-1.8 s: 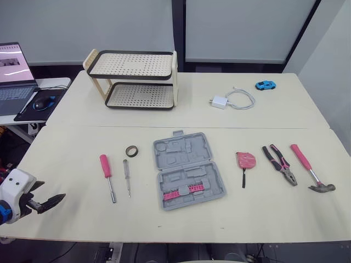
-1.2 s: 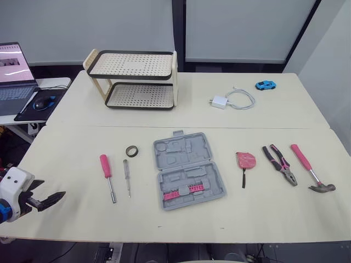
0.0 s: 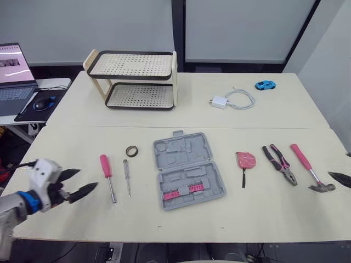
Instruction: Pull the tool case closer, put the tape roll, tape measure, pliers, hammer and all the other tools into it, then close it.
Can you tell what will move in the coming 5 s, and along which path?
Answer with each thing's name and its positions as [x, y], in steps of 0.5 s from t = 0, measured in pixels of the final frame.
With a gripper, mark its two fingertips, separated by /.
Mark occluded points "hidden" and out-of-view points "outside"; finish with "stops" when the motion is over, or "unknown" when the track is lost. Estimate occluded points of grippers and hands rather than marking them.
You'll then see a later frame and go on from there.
grey plastic tool case: [188, 170] [188, 170] [188, 170] [188, 170] [190, 170] [195, 176] [198, 185] [199, 198] [198, 208] [199, 211] [199, 213]
left gripper: [81, 170]/[98, 183] [134, 162]/[142, 173] [146, 170]/[149, 174] [157, 169]/[158, 170] [163, 169]/[163, 170] [167, 173]/[167, 174] [171, 179]/[171, 181] [170, 191]/[170, 193] [169, 199]/[169, 201] [169, 204]/[169, 205] [169, 206]/[169, 208]
right gripper: [346, 154]/[327, 172] [258, 145]/[253, 159] [236, 153]/[234, 158] [223, 158]/[222, 160] [217, 159]/[216, 161] [220, 168]/[220, 170] [223, 178]/[223, 180] [226, 193]/[226, 195] [226, 203]/[226, 204] [227, 206]/[227, 208] [227, 208]/[227, 209]

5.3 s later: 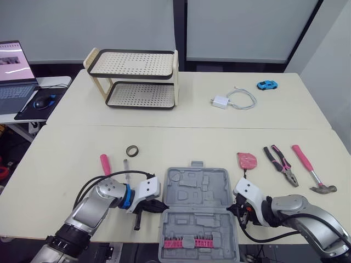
black tape roll: [132, 151] [132, 151] [132, 151] [132, 151] [132, 151] [133, 150] [133, 149] [134, 150] [145, 155] [156, 159] [172, 168]
left gripper: [168, 207]/[168, 208] [168, 206]/[168, 208] [118, 189]/[121, 192] [64, 188]/[75, 195] [64, 181]/[81, 191] [90, 158]/[104, 173] [118, 147]/[126, 162] [136, 148]/[141, 160] [147, 154]/[150, 163] [158, 160]/[160, 166] [174, 169]/[175, 174]
right gripper: [227, 208]/[227, 209] [235, 205]/[235, 207] [282, 195]/[282, 197] [332, 194]/[332, 196] [320, 177]/[313, 190] [255, 149]/[247, 176] [216, 150]/[212, 179] [208, 154]/[203, 183] [212, 157]/[206, 186] [216, 160]/[210, 189] [220, 163]/[212, 190]

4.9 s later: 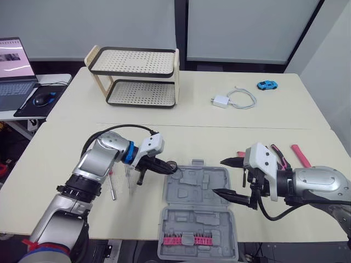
black tape roll: [171, 167] [175, 172] [177, 172] stops
left gripper: [173, 168]/[174, 173] [178, 173]/[178, 178] [180, 172]/[180, 177] [180, 169]/[181, 177] [181, 163]/[182, 178] [181, 166]/[181, 174] [182, 172]/[181, 179] [181, 172]/[180, 180] [174, 166]/[174, 172] [109, 166]/[116, 177] [73, 191]/[88, 203]
right gripper: [220, 163]/[212, 190] [220, 162]/[212, 188] [220, 162]/[211, 188] [220, 162]/[211, 187] [220, 162]/[211, 187] [220, 162]/[211, 187] [220, 162]/[211, 187] [220, 163]/[211, 189] [222, 162]/[213, 187] [297, 165]/[277, 184] [343, 189]/[322, 205]

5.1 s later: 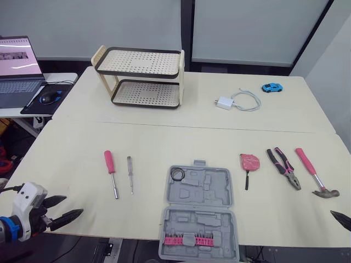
pink tape measure: [250, 163] [250, 163] [250, 163] [250, 163] [251, 166] [256, 177] [261, 203] [261, 216] [260, 222] stops
left gripper: [67, 197]/[84, 209] [115, 173]/[123, 195] [150, 160]/[151, 187] [165, 162]/[164, 191] [171, 164]/[169, 195] [184, 162]/[180, 195] [187, 174]/[181, 210] [186, 180]/[179, 216] [184, 184]/[178, 220] [185, 182]/[178, 219] [188, 187]/[180, 224]
right gripper: [350, 195]/[330, 211] [298, 183]/[278, 195] [262, 175]/[245, 182] [250, 174]/[240, 175] [251, 178]/[248, 178] [263, 190]/[260, 190] [262, 218]/[259, 219] [260, 231]/[257, 232] [257, 236]/[255, 238] [275, 234]/[263, 248] [270, 197]/[268, 225]

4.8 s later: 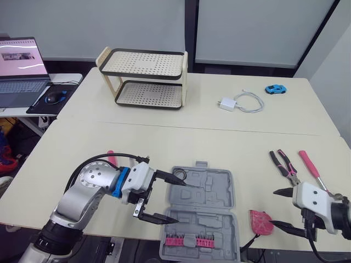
pink tape measure: [262, 224] [261, 223] [261, 223] [260, 222] [258, 196] [233, 180] [224, 179] [222, 181] stops
left gripper: [186, 185]/[179, 221] [191, 191]/[182, 229] [194, 194]/[183, 233] [193, 197]/[182, 236] [180, 180]/[174, 214] [178, 167]/[174, 198] [180, 166]/[177, 197] [183, 168]/[180, 200] [183, 172]/[180, 203] [182, 175]/[178, 206] [181, 175]/[177, 206]
right gripper: [273, 192]/[268, 221] [265, 203]/[267, 232] [259, 207]/[264, 236] [258, 208]/[260, 234] [256, 183]/[256, 207] [231, 169]/[232, 189] [223, 169]/[224, 188] [220, 171]/[221, 190] [218, 170]/[220, 192] [217, 170]/[219, 191] [215, 170]/[216, 185]

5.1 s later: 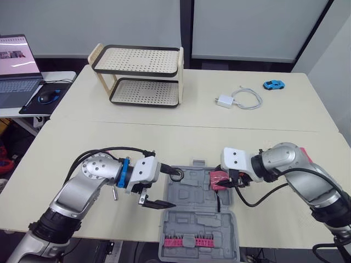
left gripper: [180, 175]/[177, 205] [180, 170]/[177, 201] [183, 166]/[179, 197] [176, 165]/[174, 194] [158, 158]/[159, 185] [84, 171]/[100, 184] [76, 192]/[95, 203] [84, 195]/[104, 204] [90, 187]/[106, 202] [156, 154]/[160, 180] [164, 166]/[162, 196]
right gripper: [214, 170]/[216, 184] [214, 170]/[215, 182] [218, 175]/[217, 185] [221, 170]/[221, 181] [224, 160]/[222, 170] [308, 174]/[300, 182] [350, 200]/[331, 213] [350, 197]/[331, 209] [350, 193]/[330, 205] [305, 175]/[284, 185] [301, 174]/[283, 182]

